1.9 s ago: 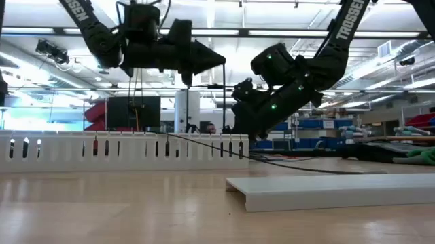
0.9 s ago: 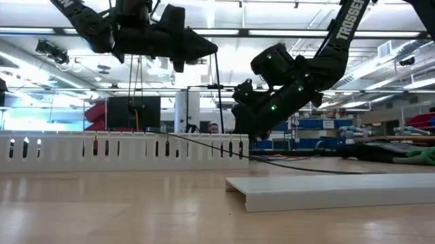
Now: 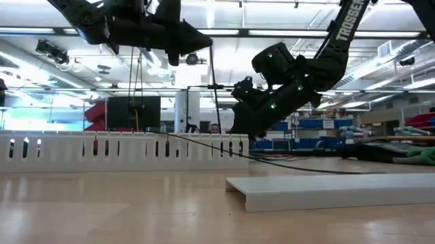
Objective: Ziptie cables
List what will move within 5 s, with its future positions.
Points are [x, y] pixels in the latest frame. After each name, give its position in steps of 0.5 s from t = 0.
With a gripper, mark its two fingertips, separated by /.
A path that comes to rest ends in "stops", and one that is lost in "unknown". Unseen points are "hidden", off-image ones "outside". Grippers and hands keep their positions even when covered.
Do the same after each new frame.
black zip tie: [215, 96] [211, 110] [213, 108] [214, 108] [214, 108] [214, 108] [215, 105] stops
black zip tie: [264, 161] [264, 161] [264, 161] [264, 161] [264, 161] [264, 161] [259, 139] [257, 100] [253, 76] [229, 56] [213, 54]
left gripper: [211, 43]/[211, 41] [217, 72]/[217, 68] [218, 68]/[218, 64] [219, 68]/[219, 64] [219, 68]/[219, 65] [219, 69]/[219, 66] [215, 62]/[216, 57] [201, 52]/[203, 42] [182, 41]/[180, 27] [168, 27]/[160, 10] [167, 24]/[157, 7]
right gripper: [222, 136]/[226, 140] [218, 124]/[222, 127] [250, 102]/[253, 105] [248, 132]/[252, 135] [244, 147]/[250, 151] [241, 159]/[247, 164] [244, 137]/[249, 143] [248, 98]/[251, 103] [243, 72]/[246, 76] [220, 47]/[222, 51] [203, 42]/[204, 46]

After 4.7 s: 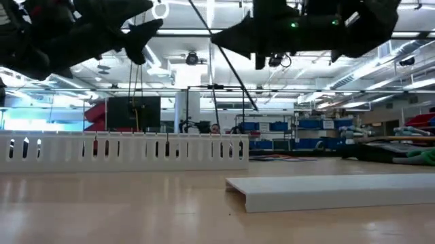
black zip tie: [220, 48] [209, 57] [202, 61] stops
left gripper: [162, 22]/[152, 3] [170, 26]/[159, 10] [177, 31]/[167, 17] [179, 31]/[170, 16] [179, 22]/[169, 5] [180, 14]/[170, 0] [178, 10]/[169, 0] [178, 10]/[172, 0] [176, 8]/[173, 2] stops
right gripper: [211, 37]/[212, 41] [197, 45]/[198, 49] [188, 45]/[189, 49] [187, 41]/[188, 45] [188, 44]/[189, 49] [189, 44]/[190, 48] [190, 45]/[191, 49] [192, 47]/[192, 51] [193, 48]/[194, 52] stops

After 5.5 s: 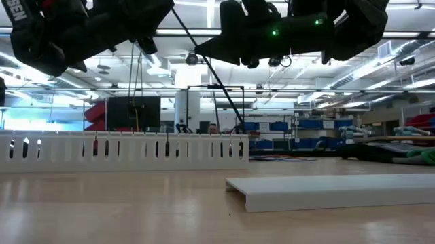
black zip tie: [205, 60] [206, 60] [201, 70] [203, 75] [199, 80] [194, 79] [193, 73] [192, 72] [194, 65] stops
left gripper: [174, 5]/[173, 2] [174, 5]/[173, 2] [178, 22]/[177, 18] [186, 25]/[185, 22] [193, 30]/[193, 27] [197, 30]/[197, 27] [199, 22]/[199, 19] [203, 20]/[203, 18] [210, 11]/[210, 8] [211, 15]/[211, 12] [212, 18]/[212, 15]
right gripper: [195, 48]/[196, 52] [192, 40]/[193, 45] [194, 22]/[190, 36] [189, 30]/[190, 51] [188, 40]/[192, 62] [190, 42]/[194, 64] [189, 47]/[195, 68] [188, 46]/[193, 67] [191, 48]/[195, 68] [191, 45]/[195, 67] [190, 42]/[194, 64]

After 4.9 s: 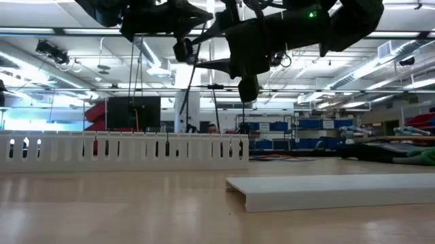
black zip tie: [194, 66] [197, 47] [199, 45] [198, 44] [199, 40] [207, 33] [215, 24] [217, 28] [217, 31] stops
left gripper: [213, 18]/[213, 15] [211, 19]/[211, 16] [211, 16]/[211, 13] [211, 16]/[211, 13] [212, 13]/[212, 10] [215, 8]/[215, 6] [219, 1]/[219, 1] [223, 4]/[223, 1] [225, 7]/[225, 3] stops
right gripper: [191, 43]/[194, 66] [186, 38]/[192, 59] [188, 43]/[190, 61] [188, 43]/[188, 60] [187, 41]/[187, 47] [196, 24]/[196, 29] [208, 4]/[208, 9] [211, 9]/[212, 13] [211, 16]/[212, 21] [211, 21]/[211, 26] [210, 24]/[210, 28]

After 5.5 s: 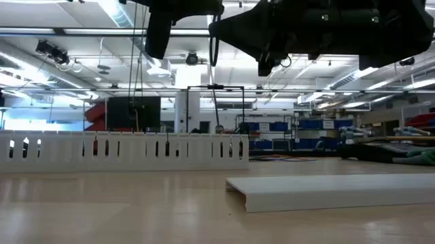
black zip tie: [214, 35] [214, 34] [214, 34] [214, 35] [212, 39] [211, 43] [210, 46] [209, 47] [208, 47] [205, 48] [201, 51]
left gripper: [224, 12]/[224, 7] [223, 12]/[222, 7] [222, 13]/[220, 6] [221, 15]/[218, 8] [217, 23]/[215, 16] [212, 32]/[212, 24] [210, 37]/[210, 30] [210, 39]/[210, 32] [210, 37]/[210, 31] [209, 39]/[210, 34] [208, 44]/[210, 39]
right gripper: [209, 26]/[209, 31] [209, 26]/[209, 30] [209, 25]/[209, 30] [208, 25]/[209, 29] [207, 26]/[208, 30] [206, 27]/[207, 31] [205, 28]/[206, 32] [205, 29]/[206, 34] [205, 29]/[206, 34] [210, 24]/[209, 33] [217, 17]/[215, 32]

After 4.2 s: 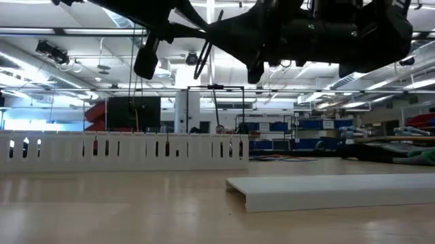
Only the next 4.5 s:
black zip tie: [207, 47] [204, 50] [200, 52] [202, 53] [206, 53] [211, 53] [212, 50] [206, 47] [172, 46] [147, 50]
left gripper: [210, 37]/[210, 30] [209, 41]/[210, 36] [208, 45]/[209, 41] [210, 47]/[212, 43] [213, 49]/[215, 44] [217, 50]/[219, 45] [219, 47]/[221, 42] [213, 44]/[215, 38] [177, 42]/[179, 38] [152, 46]/[154, 42]
right gripper: [205, 28]/[206, 34] [212, 21]/[212, 33] [219, 14]/[218, 31] [220, 13]/[219, 28] [220, 14]/[219, 24] [219, 15]/[219, 20] [220, 15]/[219, 24] [224, 19]/[222, 33] [223, 43]/[224, 56] [165, 83]/[168, 90]

